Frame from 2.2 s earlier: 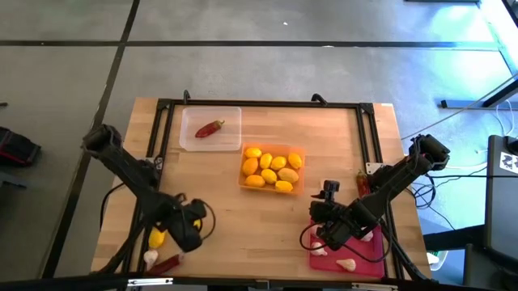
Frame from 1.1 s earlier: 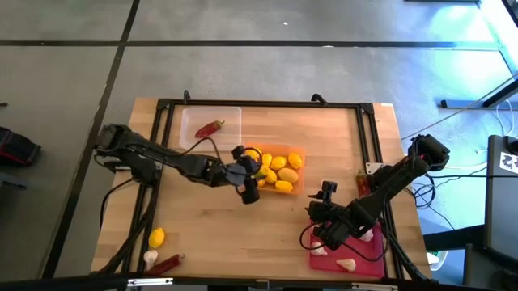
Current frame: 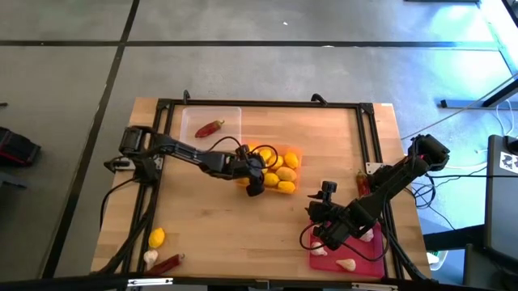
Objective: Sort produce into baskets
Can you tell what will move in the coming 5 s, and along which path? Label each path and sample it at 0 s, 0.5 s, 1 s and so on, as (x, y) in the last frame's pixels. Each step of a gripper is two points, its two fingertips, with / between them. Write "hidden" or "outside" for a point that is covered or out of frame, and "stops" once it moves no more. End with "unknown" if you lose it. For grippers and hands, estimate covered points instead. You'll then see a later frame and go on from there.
dark red chili pepper: (166, 264) (166, 264) (166, 264) (166, 264) hidden hidden hidden hidden (214, 141) hidden hidden
robot's left gripper: (260, 163)/(264, 175) (252, 170)/(254, 185) (216, 213)/(217, 229) (190, 241)/(192, 257) (172, 254)/(175, 270) (179, 252)/(180, 260) (206, 230)/(207, 238) (222, 170)/(224, 178) (225, 136)/(228, 143) (228, 121)/(231, 127) (217, 124)/(221, 130)
robot's right gripper: (306, 208)/(308, 197) (306, 208)/(308, 197) (306, 208)/(308, 197) (305, 206)/(308, 195) (305, 204)/(307, 194) (305, 204)/(307, 194) (304, 204)/(307, 194) (300, 200)/(304, 189) (293, 191)/(298, 181) (291, 188)/(296, 178) (288, 180)/(294, 170)

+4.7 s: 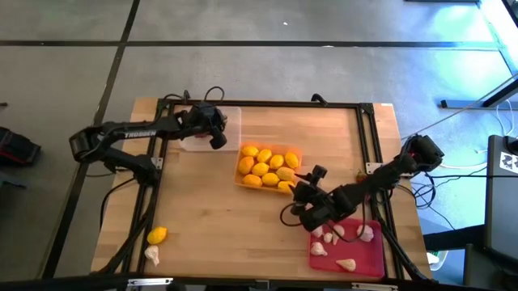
robot's left gripper: (223, 120)/(227, 126) (217, 122)/(222, 131) (223, 130)/(228, 141) (225, 169)/(225, 183) (216, 206)/(215, 219) (207, 224)/(206, 235) (203, 219)/(204, 232) (178, 219)/(183, 232) (164, 228)/(168, 242) (157, 231)/(161, 245) (155, 227)/(159, 240)

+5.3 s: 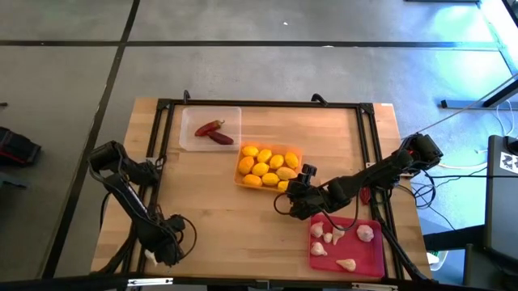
yellow lemon: hidden hidden hidden (233, 185) (241, 171) (240, 171) (238, 172) stops
robot's left gripper: (156, 228)/(160, 239) (171, 228)/(173, 239) (202, 211)/(203, 222) (235, 182)/(236, 193) (243, 163)/(246, 173) (240, 168)/(243, 177) (240, 166)/(243, 180) (240, 161)/(243, 175) (238, 164)/(242, 177) (231, 187)/(232, 203) (206, 225)/(207, 240)

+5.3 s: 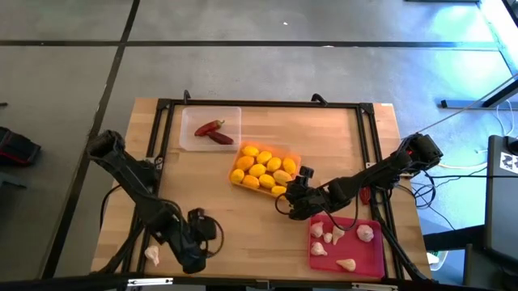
white garlic bulb: (152, 255) (152, 255) (152, 255) hidden hidden hidden hidden hidden hidden (233, 199) (255, 195)
robot's left gripper: (210, 236)/(211, 252) (215, 240)/(211, 256) (181, 256)/(175, 272) (163, 255)/(153, 269) (160, 255)/(152, 265) (157, 251)/(153, 257) (159, 252)/(157, 254) (172, 255)/(172, 255) (207, 226)/(207, 226) (238, 195)/(238, 195) (260, 193)/(260, 193)
robot's right gripper: (283, 193)/(286, 183) (283, 196)/(284, 185) (282, 197)/(282, 186) (282, 197)/(282, 186) (282, 197)/(282, 186) (282, 197)/(282, 186) (282, 197)/(282, 186) (284, 200)/(284, 189) (291, 202)/(291, 191) (285, 201)/(286, 189) (265, 203)/(268, 185)

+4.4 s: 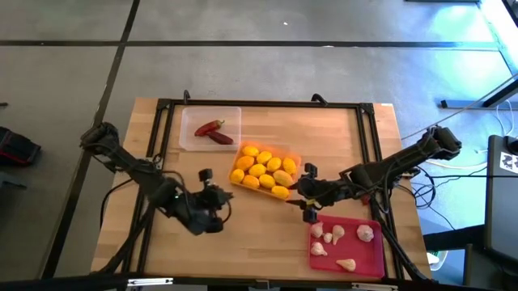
white garlic bulb: (227, 200) (255, 195) (258, 195) (259, 195) (279, 203) hidden hidden hidden hidden (346, 238) (346, 238)
robot's left gripper: (230, 196)/(230, 196) (259, 192)/(259, 192) (261, 195)/(261, 195) (262, 191)/(262, 197) (247, 190)/(247, 202) (245, 191)/(245, 202) (246, 187)/(247, 198) (246, 187)/(247, 198) (247, 187)/(247, 198) (251, 178)/(250, 182) (237, 159)/(237, 160)
robot's right gripper: (288, 201)/(288, 189) (269, 204)/(272, 187) (254, 203)/(256, 187) (254, 196)/(254, 193) (269, 201)/(269, 198) (319, 230)/(319, 227) (343, 242)/(344, 239) (345, 239)/(346, 236) (348, 240)/(351, 232) (317, 207)/(317, 204) (304, 183)/(304, 183)

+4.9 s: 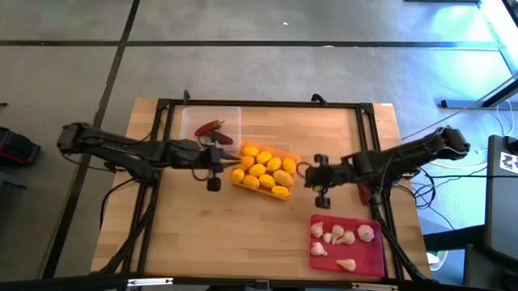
robot's left gripper: (242, 161)/(242, 163) (219, 155)/(219, 156) (211, 153)/(211, 154) (211, 153)/(211, 155) (213, 155)/(213, 156) (218, 158)/(218, 159) stops
robot's right gripper: (305, 187)/(305, 187) (304, 180)/(304, 180) (318, 171)/(318, 171) (326, 168)/(326, 168) (325, 163)/(325, 163) (337, 168)/(337, 168) (346, 179)/(354, 171) (351, 180)/(358, 170) (358, 181)/(365, 171) (364, 184)/(367, 173) (343, 174)/(347, 163)

